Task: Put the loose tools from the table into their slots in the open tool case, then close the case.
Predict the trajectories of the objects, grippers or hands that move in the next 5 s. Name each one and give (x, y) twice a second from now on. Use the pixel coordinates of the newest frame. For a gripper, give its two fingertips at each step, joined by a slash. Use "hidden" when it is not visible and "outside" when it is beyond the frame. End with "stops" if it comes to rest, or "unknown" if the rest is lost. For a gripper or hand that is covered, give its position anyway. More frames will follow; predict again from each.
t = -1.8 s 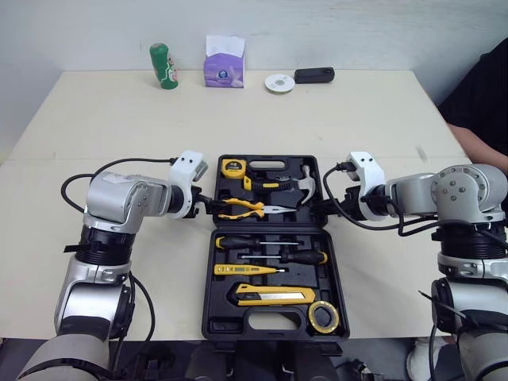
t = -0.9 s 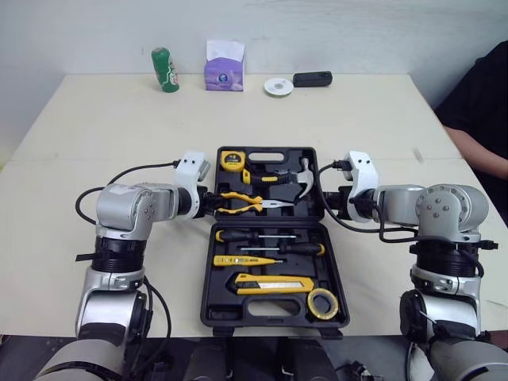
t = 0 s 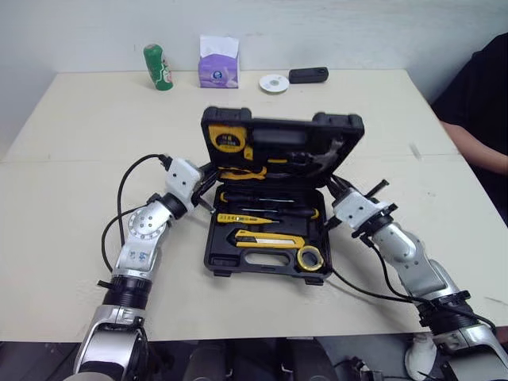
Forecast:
black plastic tool case: (275, 196) (272, 229) (273, 240) (271, 240) (273, 241) (269, 241) (275, 238) (282, 237) (286, 238) (293, 239) (291, 239)
left gripper: (221, 171)/(218, 162) (213, 200)/(204, 184) (172, 229)/(155, 211) (181, 214)/(176, 206) (217, 188)/(217, 184) (229, 191)/(229, 187) (225, 202)/(224, 198) (223, 217)/(223, 213) (224, 227)/(224, 223) (245, 193)/(245, 188) (338, 190)/(340, 185)
right gripper: (326, 179)/(332, 174) (326, 210)/(347, 202) (353, 247)/(376, 216) (355, 272)/(365, 255) (336, 300)/(337, 297) (320, 298)/(321, 294) (316, 283)/(319, 279) (318, 264)/(321, 260) (324, 258)/(327, 254) (356, 261)/(360, 256) (365, 259)/(368, 255)

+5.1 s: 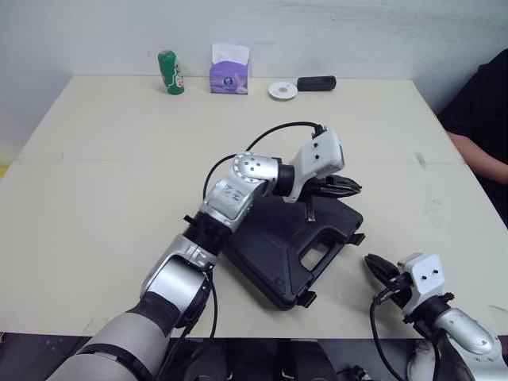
black plastic tool case: (291, 239) (293, 242) (291, 248) (290, 248) (288, 248) (285, 248) (286, 247) (291, 245) stops
left gripper: (360, 191)/(362, 187) (351, 223)/(352, 219) (347, 229)/(348, 226) (346, 230)/(347, 226) (344, 229)/(345, 226) (341, 228)/(342, 225) (340, 224)/(340, 221) (332, 232)/(333, 229) (311, 264)/(312, 261) (290, 297)/(291, 293) (292, 300)/(293, 296)
right gripper: (365, 258)/(368, 254) (358, 255)/(361, 251) (363, 254)/(366, 250) (361, 257)/(364, 254) (351, 252)/(354, 249) (348, 247)/(351, 244) (355, 252)/(359, 248) (365, 272)/(368, 268) (355, 295)/(358, 291) (346, 318)/(348, 314) (333, 328)/(335, 323)

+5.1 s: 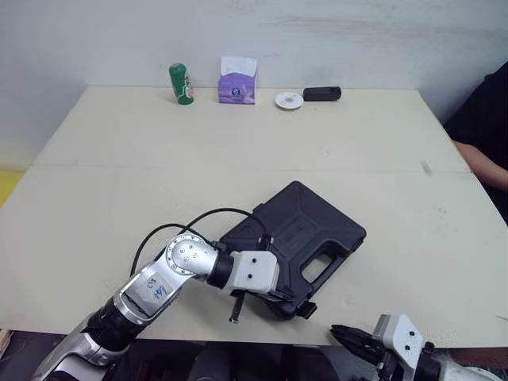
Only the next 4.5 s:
black plastic tool case: (293, 248) (293, 249) (289, 249) (286, 249) (285, 249) (283, 250) (281, 249) (282, 247) stops
left gripper: (293, 300)/(294, 296) (295, 300)/(297, 296) (295, 292)/(296, 288) (293, 286)/(294, 282) (287, 287)/(288, 283) (281, 288)/(283, 284) (273, 284)/(275, 279) (232, 271)/(227, 261) (150, 257)/(131, 236) (102, 248)/(73, 221)
right gripper: (330, 330)/(332, 325) (313, 317)/(315, 312) (306, 314)/(309, 308) (300, 312)/(303, 306) (297, 314)/(299, 309) (293, 316)/(295, 310) (301, 312)/(303, 306) (345, 287)/(351, 274) (415, 241)/(432, 212) (457, 213)/(480, 175)

